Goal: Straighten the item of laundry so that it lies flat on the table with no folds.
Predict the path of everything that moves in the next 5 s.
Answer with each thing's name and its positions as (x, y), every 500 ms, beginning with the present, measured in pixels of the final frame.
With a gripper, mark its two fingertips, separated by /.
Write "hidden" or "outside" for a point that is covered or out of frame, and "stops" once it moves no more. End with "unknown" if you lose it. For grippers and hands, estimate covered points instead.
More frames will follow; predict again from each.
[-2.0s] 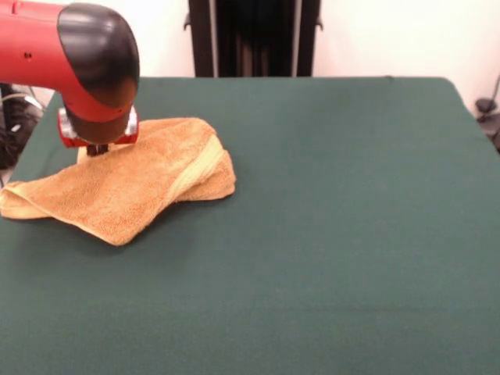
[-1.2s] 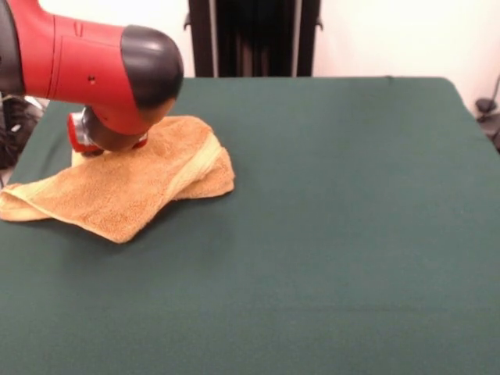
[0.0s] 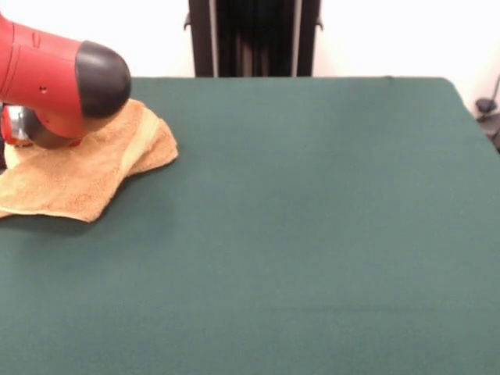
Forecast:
orange towel: (75, 160) (70, 156) (70, 160) (79, 161) (84, 162) stops
gripper: (31, 146)/(31, 146) (16, 150)/(16, 150) (13, 157)/(13, 157) (45, 159)/(45, 159) (58, 155)/(58, 155) (47, 148)/(47, 148) (46, 146)/(46, 146) (65, 165)/(65, 165) (92, 201)/(92, 201) (123, 218)/(103, 218) (145, 214)/(114, 214)

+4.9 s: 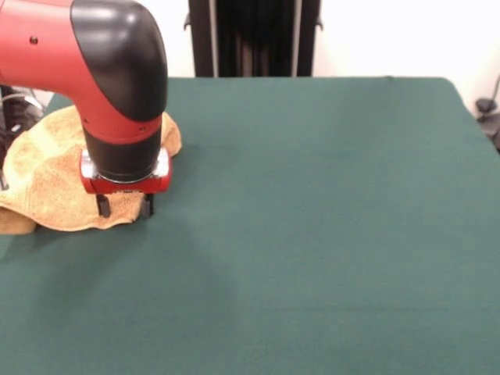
orange towel: (86, 164) (86, 165) (87, 165) (87, 166) (85, 182) (87, 210) (103, 239) (115, 250) (123, 262) (138, 264) (178, 273)
gripper: (145, 214)/(115, 214) (141, 219)/(110, 219) (127, 218)/(127, 218) (128, 218)/(128, 218) (126, 224)/(126, 224) (115, 213)/(115, 213) (143, 203)/(143, 203) (158, 210)/(158, 210) (161, 254)/(161, 254) (199, 277)/(199, 277) (290, 264)/(290, 264)

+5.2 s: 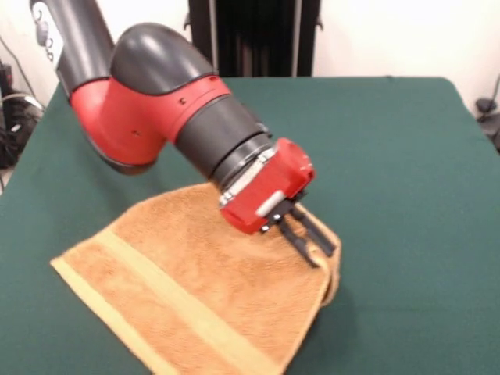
orange towel: (205, 280) (259, 277) (270, 273) stops
gripper: (319, 258)/(318, 258) (377, 225)/(377, 225) (389, 202)/(389, 202) (406, 184)/(382, 210) (399, 191)/(372, 217) (320, 216)/(290, 235) (233, 249)/(215, 256) (193, 259)/(193, 259) (150, 255)/(150, 255) (142, 271)/(142, 271) (136, 281)/(136, 281)

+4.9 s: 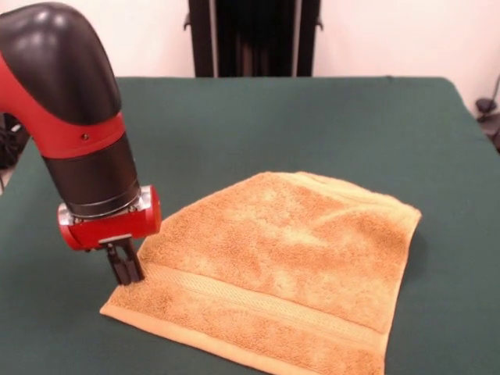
orange towel: (273, 273) (272, 273) (268, 276) (249, 285) (224, 299) stops
gripper: (136, 281)/(136, 281) (136, 283)/(136, 283) (134, 293)/(134, 293) (118, 324)/(118, 324) (83, 362)/(83, 362) (86, 359)/(86, 359) (99, 327)/(99, 327) (108, 295)/(108, 295) (118, 276)/(102, 278) (141, 256)/(102, 262) (114, 227)/(77, 232)

